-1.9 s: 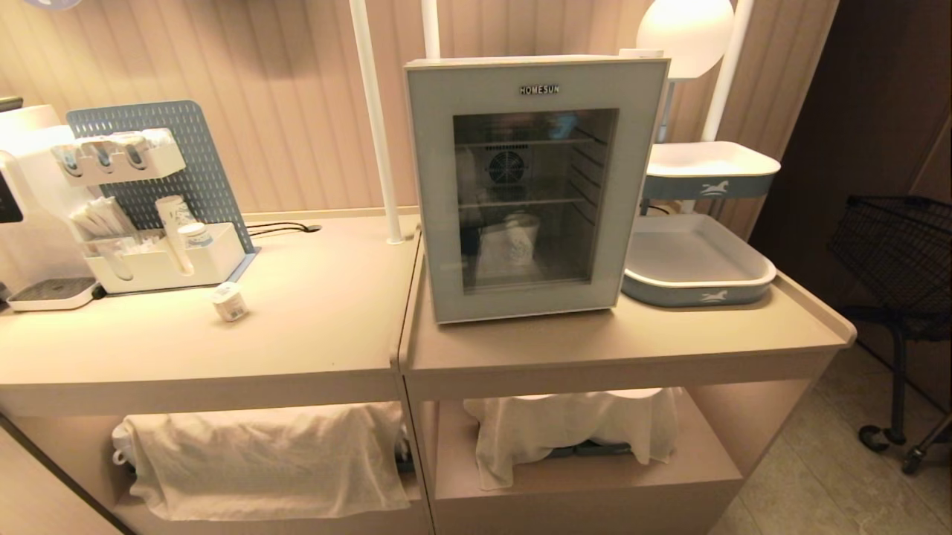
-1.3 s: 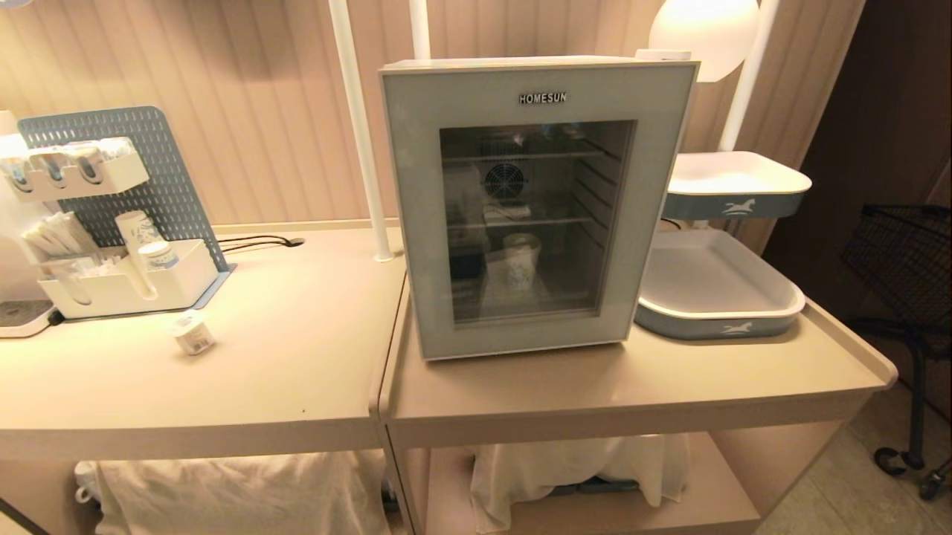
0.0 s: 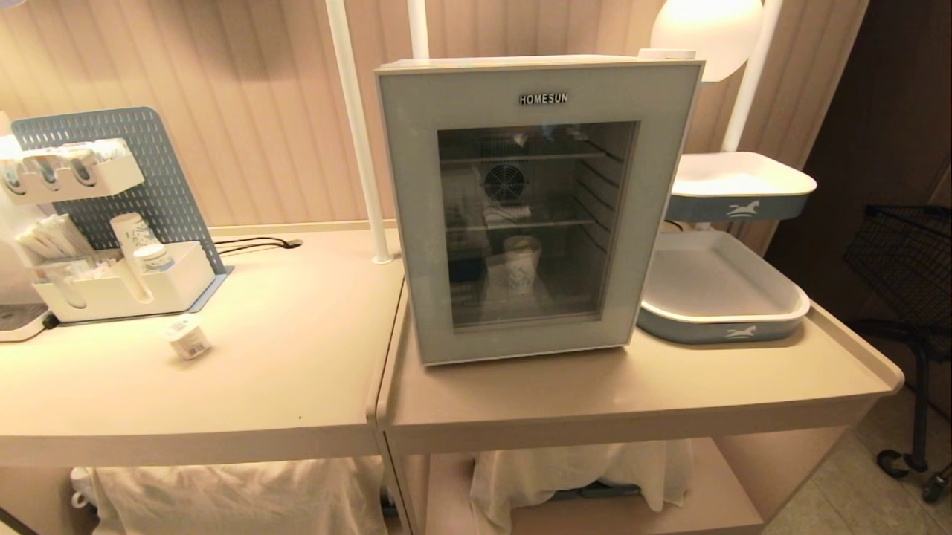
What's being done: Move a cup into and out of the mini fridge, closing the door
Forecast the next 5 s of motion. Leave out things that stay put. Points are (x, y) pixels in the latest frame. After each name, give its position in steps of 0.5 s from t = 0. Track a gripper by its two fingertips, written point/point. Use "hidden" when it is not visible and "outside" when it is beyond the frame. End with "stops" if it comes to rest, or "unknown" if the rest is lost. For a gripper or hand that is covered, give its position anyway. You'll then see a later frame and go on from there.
mini fridge glass door: (533, 218) (533, 218) (533, 218) (533, 218) (533, 218) (533, 218) (537, 221) (546, 230) (609, 262) (708, 282) (751, 285)
robot's left gripper: outside outside (246, 180)/(255, 163) (355, 268)/(344, 287) (380, 268)/(393, 294) (403, 250)/(425, 273) (421, 256)/(445, 280) (427, 271)/(450, 302) (514, 331)/(543, 409) (453, 290)/(520, 329) (190, 262)/(303, 278)

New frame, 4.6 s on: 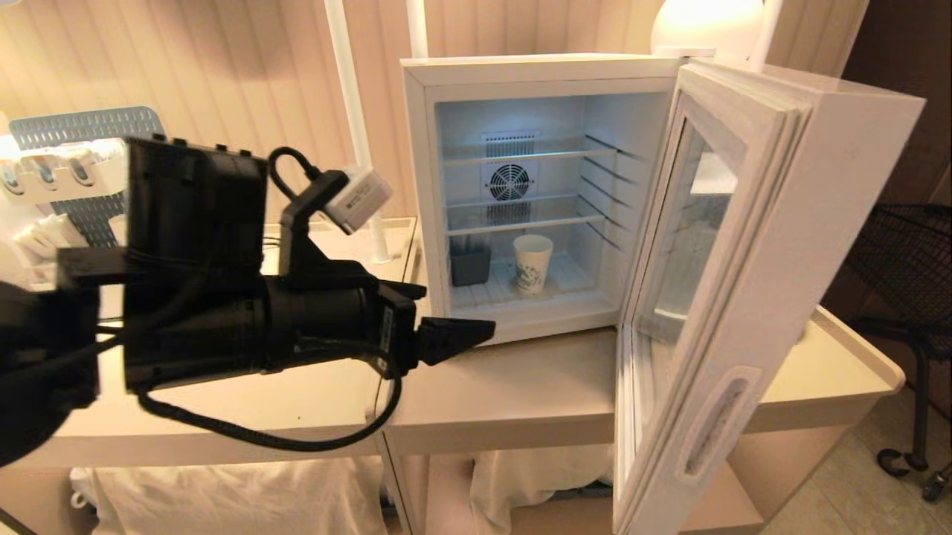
mini fridge glass door: (729, 285) (757, 285) (752, 285) (751, 285) (751, 285) (740, 277) (695, 242) (715, 238) (789, 236) (836, 233) (884, 231)
small white sealed cup: hidden (187, 339) (187, 339) (187, 339) (187, 339) (194, 333) (222, 306) (237, 302) (284, 300) (330, 299) (377, 297)
robot's left gripper: (425, 284)/(497, 318) (108, 265)/(222, 275) outside outside outside outside stops

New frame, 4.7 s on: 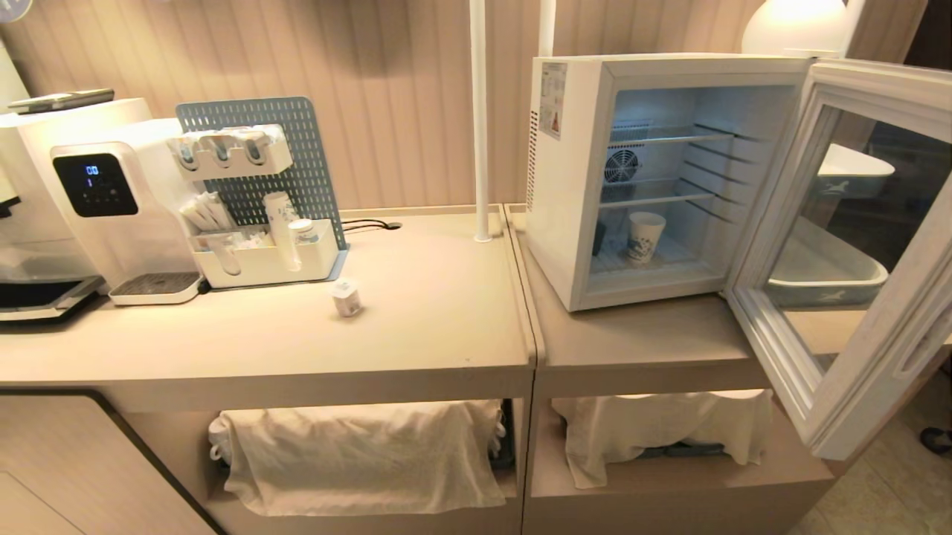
mini fridge glass door: (852, 233) (899, 230) (922, 227) (931, 253) (939, 279) (945, 289) hidden hidden hidden hidden hidden
small white sealed cup: (347, 299) (393, 296) (440, 294) (487, 293) (534, 291) (556, 298) (561, 309) stops
robot's right gripper: outside outside outside outside outside outside outside outside (802, 376)/(833, 364) (671, 390)/(710, 371) (605, 333)/(649, 312)

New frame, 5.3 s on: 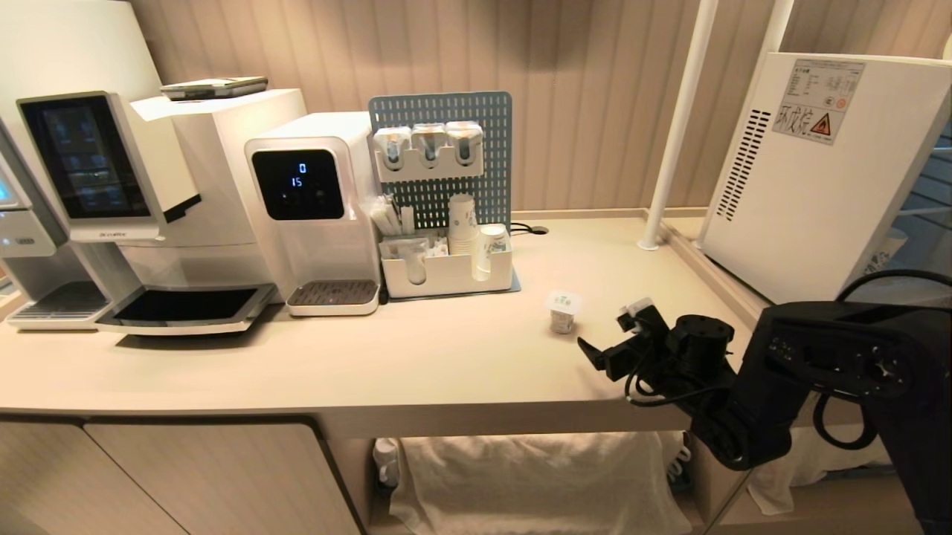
small white sealed cup: (562, 312) (562, 312) (562, 312) (562, 312) (563, 312) (567, 310) (570, 308) (683, 293) (869, 270) hidden hidden
robot's right gripper: (579, 338)/(624, 314) (564, 331)/(609, 307) (551, 318)/(597, 296) (547, 311)/(594, 291) (544, 308)/(592, 288) (551, 306)/(584, 293) (557, 304)/(581, 295) (598, 277)/(626, 267) (807, 224)/(867, 219) outside outside

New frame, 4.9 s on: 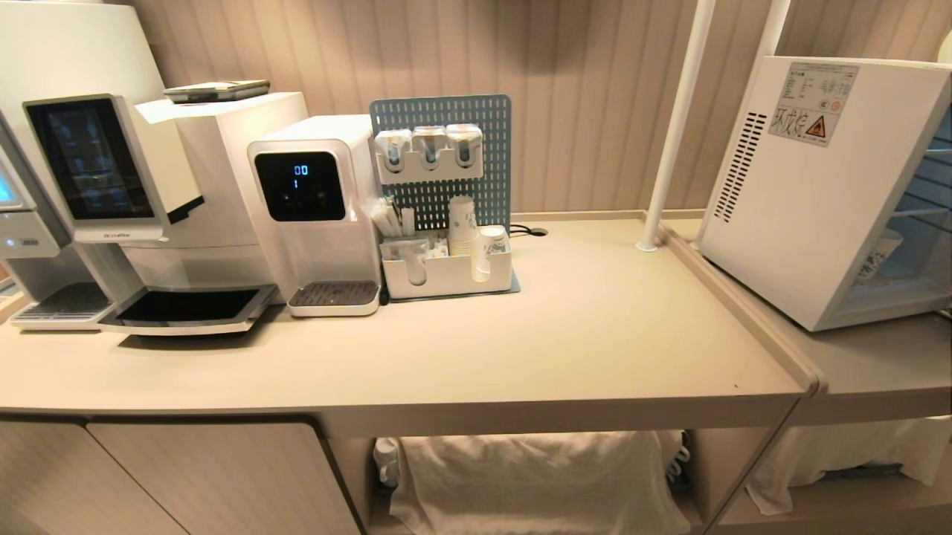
mini fridge glass door: hidden hidden (936, 302) (920, 291) (909, 274) (907, 272) (908, 273) (911, 294) (915, 323) (918, 349) (915, 346)

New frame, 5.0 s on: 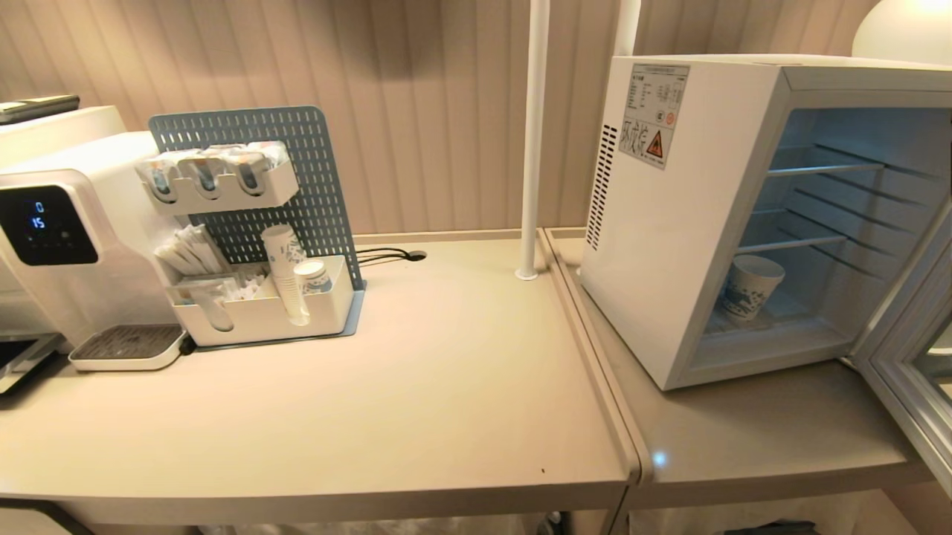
small white sealed cup: hidden (835, 285) (803, 249) (787, 233) (776, 228) (764, 226) (753, 225) (756, 223) (762, 221) stops
robot's right gripper: outside (831, 272)/(876, 272) (776, 223)/(815, 226) (770, 222)/(807, 225) (750, 223)/(783, 226) (733, 231)/(765, 232) (726, 232)/(755, 232) (716, 235)/(752, 237) (716, 243)/(767, 245) (719, 243)/(775, 244) (727, 246)/(786, 247)

